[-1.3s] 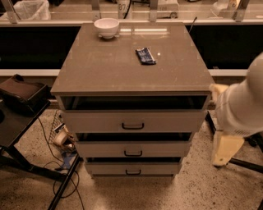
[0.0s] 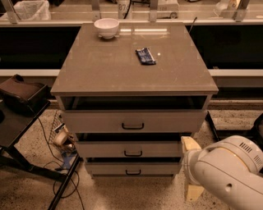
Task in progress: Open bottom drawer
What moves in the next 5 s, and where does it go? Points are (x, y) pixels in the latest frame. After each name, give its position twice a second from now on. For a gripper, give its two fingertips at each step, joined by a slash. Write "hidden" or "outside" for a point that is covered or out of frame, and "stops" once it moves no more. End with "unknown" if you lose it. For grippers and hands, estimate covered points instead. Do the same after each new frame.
white gripper with yellow fingers: (182, 138)/(189, 200) (171, 143)/(180, 202) (158, 153)/(168, 207) (149, 161)/(155, 208) (147, 168)/(146, 208) (145, 174)/(142, 208) (141, 173)/(138, 208) (136, 171)/(134, 207) (131, 169)/(129, 206) (129, 169)/(128, 204) (128, 171)/(129, 200)

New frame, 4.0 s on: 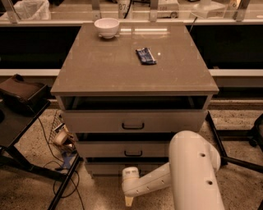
white gripper with yellow fingers: (131, 169)/(129, 206) (129, 169)/(128, 204) (128, 171)/(129, 200) (128, 178)/(129, 188) (128, 178)/(129, 189) (128, 173)/(129, 197) (129, 171)/(130, 201) (130, 169)/(132, 203) (131, 167)/(133, 201) (132, 168)/(133, 198) (132, 173)/(133, 192)

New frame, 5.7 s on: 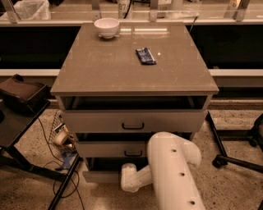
grey drawer with black handle: (133, 171) (133, 174) (132, 176) (133, 177) stops
white gripper with yellow fingers: (133, 179)/(133, 184) (133, 184)/(133, 188) (132, 188)/(133, 192) (133, 189)/(133, 194) (133, 191)/(134, 195) (133, 192)/(134, 196) stops

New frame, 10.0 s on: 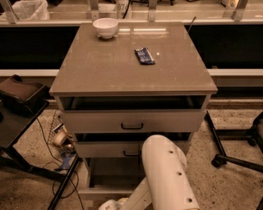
white gripper with yellow fingers: (130, 199)/(131, 203) (130, 200)/(131, 204) (130, 201)/(131, 205) (130, 202)/(131, 206) (130, 203)/(131, 206) (130, 203)/(131, 206) (130, 203)/(131, 206) (130, 202)/(131, 205) (130, 200)/(131, 204) (126, 196)/(127, 200) (124, 195)/(126, 199)

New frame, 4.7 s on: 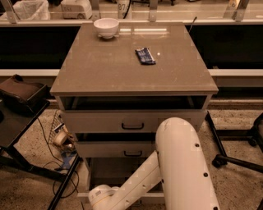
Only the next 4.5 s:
white gripper with yellow fingers: (124, 195)/(126, 199) (127, 191)/(128, 195) (135, 180)/(136, 184) (142, 170)/(142, 174) (143, 171)/(143, 175) (145, 173)/(145, 176) (149, 174)/(149, 178) (150, 177)/(149, 180) (152, 182)/(151, 185) (156, 193)/(155, 196)

